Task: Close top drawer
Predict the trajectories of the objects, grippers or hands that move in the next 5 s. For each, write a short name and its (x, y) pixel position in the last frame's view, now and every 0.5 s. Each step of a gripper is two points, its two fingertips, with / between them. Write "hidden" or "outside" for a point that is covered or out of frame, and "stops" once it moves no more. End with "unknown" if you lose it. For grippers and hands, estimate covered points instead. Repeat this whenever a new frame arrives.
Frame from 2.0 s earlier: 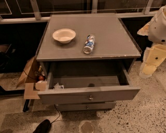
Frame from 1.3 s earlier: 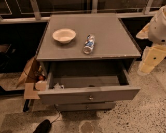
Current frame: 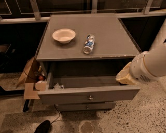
robot gripper: (116, 76)/(116, 79) (110, 81)/(109, 84) (111, 82)/(110, 85) (113, 87)/(113, 90) (118, 99)/(117, 102) (116, 104)/(115, 106) (115, 104)/(114, 107) (113, 100)/(113, 103) (111, 97)/(111, 99) (110, 96)/(109, 98) (109, 94)/(109, 96)

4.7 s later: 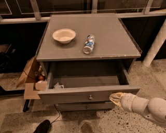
grey wooden drawer: (89, 83) (89, 82) (88, 80) (88, 77) (88, 76) (87, 74) stops
robot gripper: (110, 96)/(109, 98) (109, 93)/(109, 95) (108, 91)/(108, 93) (107, 86)/(106, 88) (106, 83)/(106, 85) (106, 81)/(105, 83) (106, 79)/(105, 81) (106, 79)/(105, 80) (106, 78)/(104, 81) (109, 78)/(107, 82) (117, 77)/(115, 80)

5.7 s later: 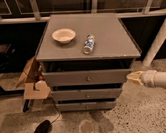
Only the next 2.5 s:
robot gripper: (127, 76)/(127, 77) (128, 74)/(128, 76) (129, 72)/(129, 74) (130, 71)/(130, 75) (131, 68)/(132, 80) (132, 66)/(133, 84)

